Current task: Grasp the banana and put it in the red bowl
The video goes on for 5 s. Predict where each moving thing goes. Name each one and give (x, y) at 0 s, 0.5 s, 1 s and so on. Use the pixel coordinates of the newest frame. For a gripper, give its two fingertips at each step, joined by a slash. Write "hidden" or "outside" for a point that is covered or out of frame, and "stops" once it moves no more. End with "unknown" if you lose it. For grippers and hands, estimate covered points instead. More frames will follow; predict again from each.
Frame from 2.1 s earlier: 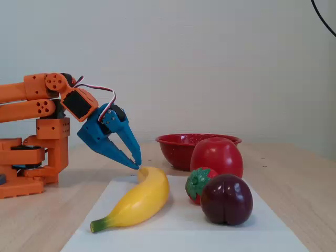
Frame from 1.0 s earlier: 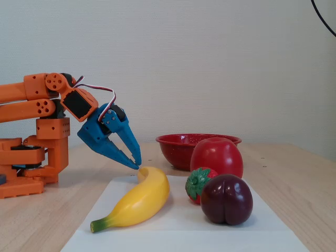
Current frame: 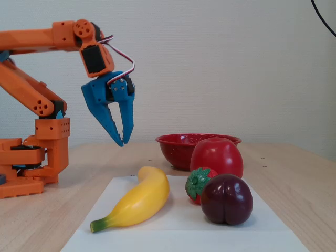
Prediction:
yellow banana: (140, 201) (140, 201) (140, 201) (140, 201) (140, 201) (140, 201) (140, 201) (140, 201) (131, 197) (126, 163) (141, 113)
blue gripper: (122, 146)/(127, 143) (126, 137)/(138, 136) (130, 135)/(155, 134) (131, 159)/(187, 152) (128, 176)/(192, 164) (123, 188)/(188, 175) (126, 195)/(191, 185) (129, 196)/(187, 191) (131, 195)/(165, 200) (133, 167)/(164, 171) (147, 125)/(177, 124)

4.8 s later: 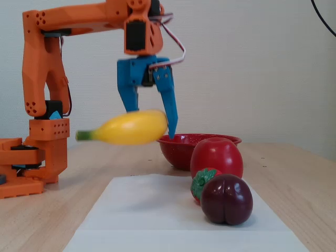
yellow banana: (131, 128) (155, 92) (181, 89) (190, 103) (187, 128) (189, 131) (192, 135) (193, 138) stops
blue gripper: (141, 138)/(172, 139) (156, 107)/(185, 101) (179, 104)/(199, 88) (185, 114)/(203, 98) (183, 140)/(200, 123) (177, 114)/(190, 102) (172, 88)/(179, 80) (167, 73)/(170, 68) (164, 100)/(166, 95) (160, 126)/(162, 121) (157, 149)/(159, 143)

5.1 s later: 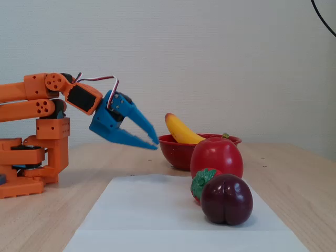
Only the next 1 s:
blue gripper: (156, 149)/(159, 144) (136, 170)/(139, 166) (136, 170)/(139, 166)

